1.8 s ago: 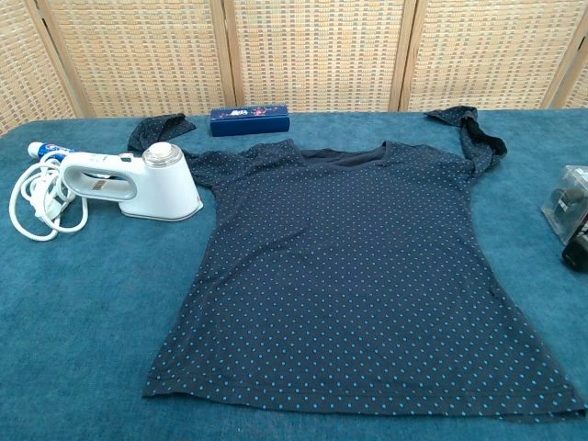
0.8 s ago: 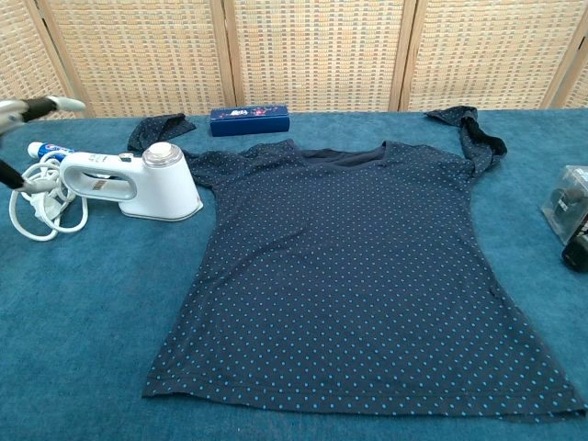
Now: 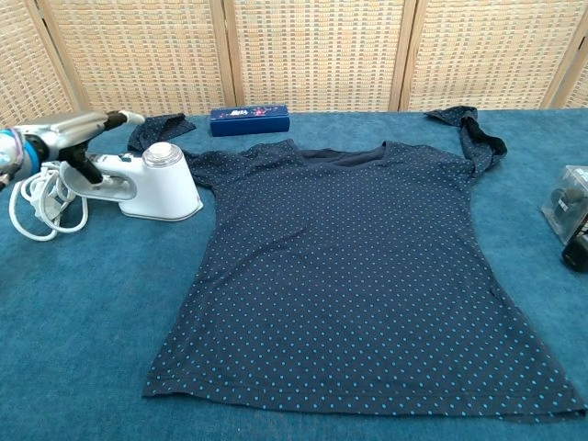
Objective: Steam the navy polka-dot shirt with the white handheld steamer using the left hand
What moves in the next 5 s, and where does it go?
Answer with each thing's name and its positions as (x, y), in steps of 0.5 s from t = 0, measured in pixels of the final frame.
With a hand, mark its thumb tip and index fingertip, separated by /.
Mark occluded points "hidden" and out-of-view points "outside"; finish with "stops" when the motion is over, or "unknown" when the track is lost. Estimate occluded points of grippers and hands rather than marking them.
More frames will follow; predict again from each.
white handheld steamer: (134, 183) (140, 177) (141, 173) (136, 173) (132, 167) (168, 144) (229, 149) (267, 175) (277, 196) (292, 216) (327, 253)
silver five-fingered robot hand: (123, 184)/(144, 120) (131, 177)/(148, 136) (134, 172)/(146, 146) (127, 172)/(134, 148) (125, 168)/(130, 144) (162, 145)/(167, 118) (225, 148)/(232, 121) (260, 170)/(271, 145) (267, 195)/(278, 169) (281, 210)/(295, 183) (310, 243)/(332, 214)

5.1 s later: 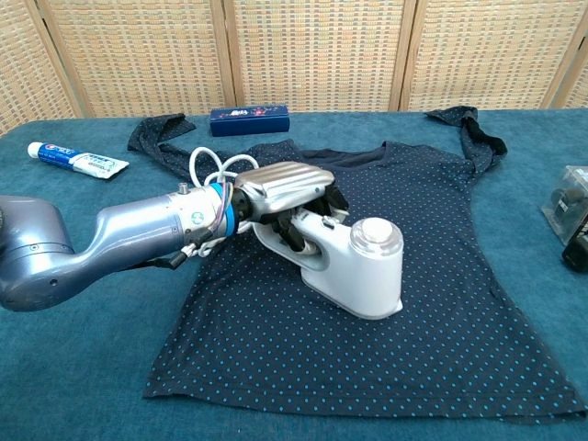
white handheld steamer: (334, 261) (356, 299) (361, 312) (324, 277) (283, 236) (258, 217) (292, 246) (328, 278) (357, 308) (357, 312) (326, 284)
silver five-fingered robot hand: (316, 249)/(339, 220) (331, 282)/(358, 254) (335, 295)/(364, 267) (303, 261)/(327, 233) (265, 226)/(287, 198) (243, 208)/(261, 182) (273, 235)/(294, 208) (306, 263)/(330, 235) (332, 288)/(359, 260) (330, 291)/(359, 264) (301, 267)/(329, 240)

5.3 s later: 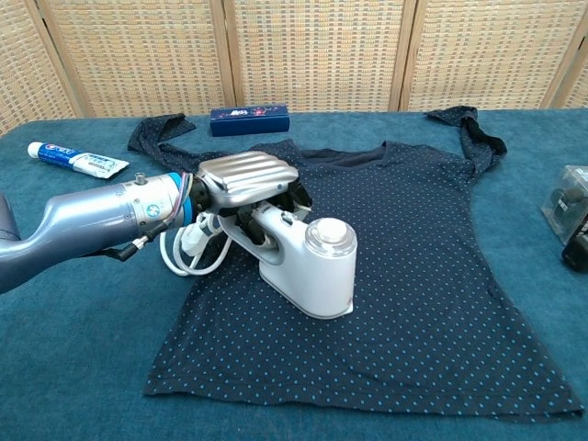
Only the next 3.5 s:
white handheld steamer: (296, 258) (248, 226) (199, 152) (95, 141) (99, 169) (113, 183) stops
silver five-fingered robot hand: (274, 244)/(298, 218) (231, 217)/(252, 189) (184, 150)/(199, 118) (81, 142)/(88, 110) (91, 171)/(96, 142) (105, 188)/(114, 150) (94, 197)/(120, 118) (61, 186)/(86, 97)

